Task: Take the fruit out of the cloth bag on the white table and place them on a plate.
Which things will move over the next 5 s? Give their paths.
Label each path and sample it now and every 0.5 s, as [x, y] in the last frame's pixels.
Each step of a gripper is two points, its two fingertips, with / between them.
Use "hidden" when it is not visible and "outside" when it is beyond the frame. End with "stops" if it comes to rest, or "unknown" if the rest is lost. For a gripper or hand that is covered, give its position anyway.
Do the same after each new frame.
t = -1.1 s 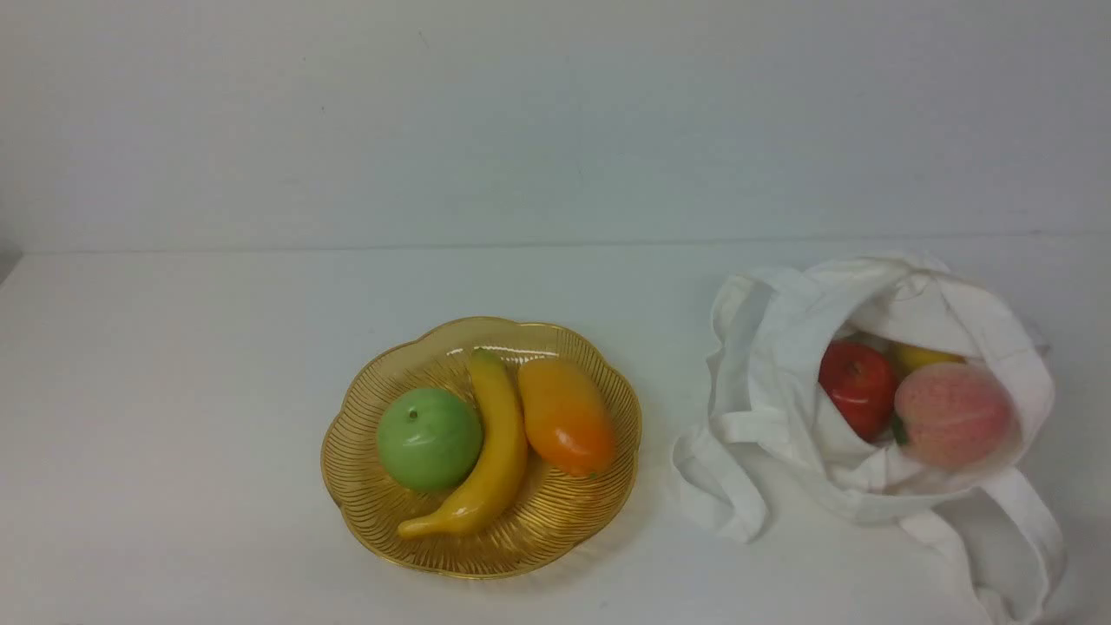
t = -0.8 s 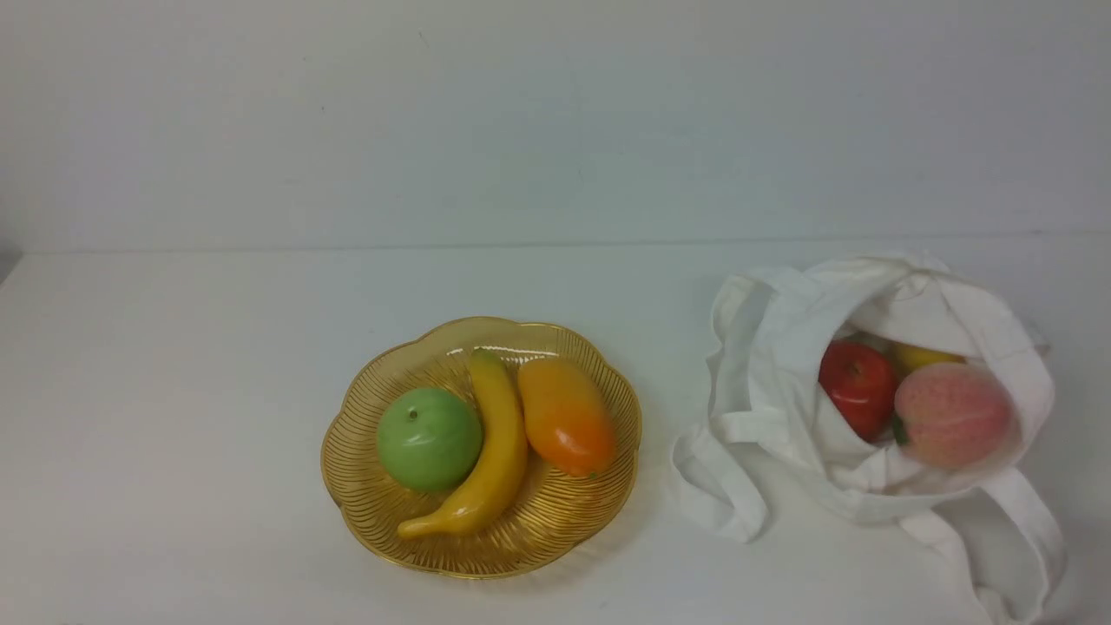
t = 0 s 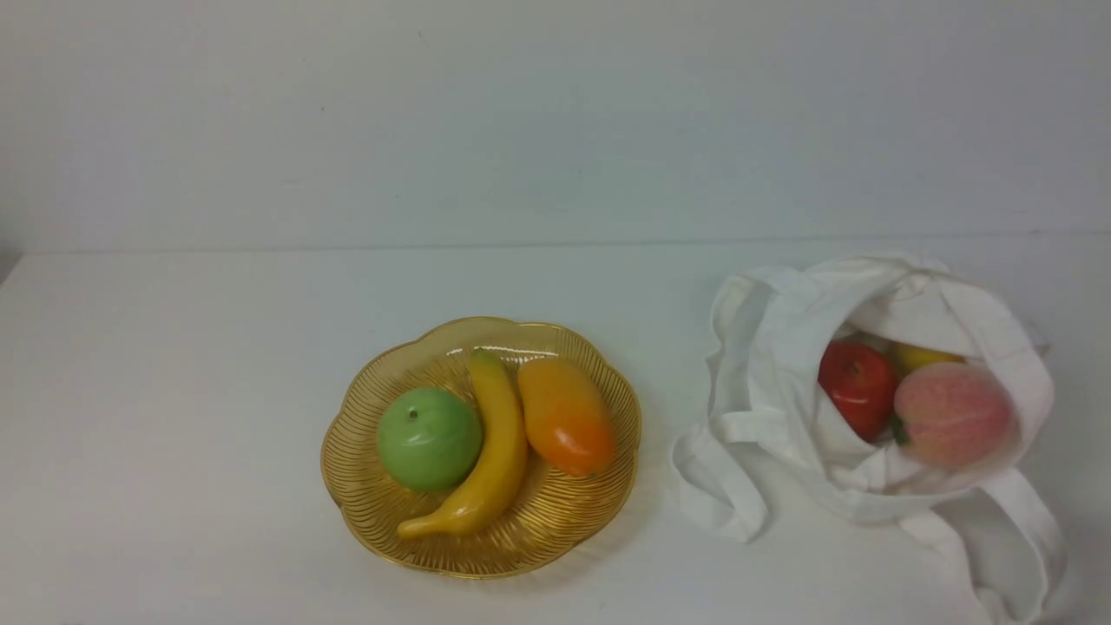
pink peach: [953, 415] [953, 415] [953, 415] [953, 415] [953, 415] [960, 419] [967, 429] [901, 414] [775, 369] [659, 414] [547, 491]
robot's right gripper: outside outside outside [1006, 351]/[1013, 348] [939, 398]/[1002, 368] [905, 407]/[974, 356] [924, 430]/[988, 379] [939, 430]/[1002, 390] [841, 352]/[908, 327] [527, 443]/[581, 399] [503, 486]/[560, 435]

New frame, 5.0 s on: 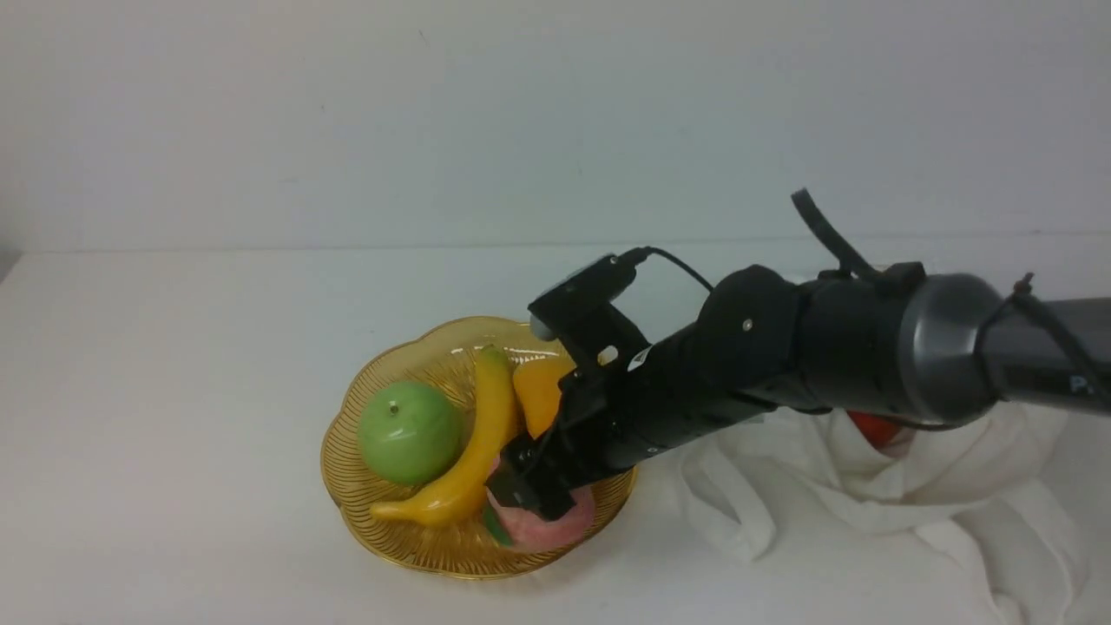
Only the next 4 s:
robot's right gripper: [502, 486]/[561, 434] [560, 340]/[616, 284] outside outside outside outside outside outside outside

